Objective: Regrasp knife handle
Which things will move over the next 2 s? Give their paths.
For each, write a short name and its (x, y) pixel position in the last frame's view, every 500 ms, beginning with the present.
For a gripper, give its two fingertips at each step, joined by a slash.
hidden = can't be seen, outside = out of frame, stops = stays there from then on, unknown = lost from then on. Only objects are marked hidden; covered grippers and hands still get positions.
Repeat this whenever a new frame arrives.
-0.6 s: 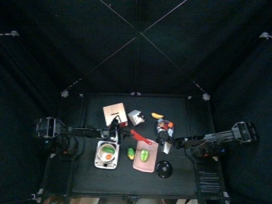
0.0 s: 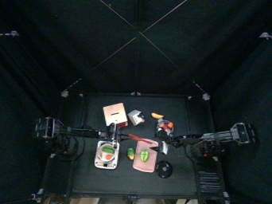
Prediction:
right gripper: (149, 148)/(154, 136) (147, 148)/(151, 136) (147, 143)/(149, 139) (148, 142)/(149, 140) (150, 144)/(151, 142)

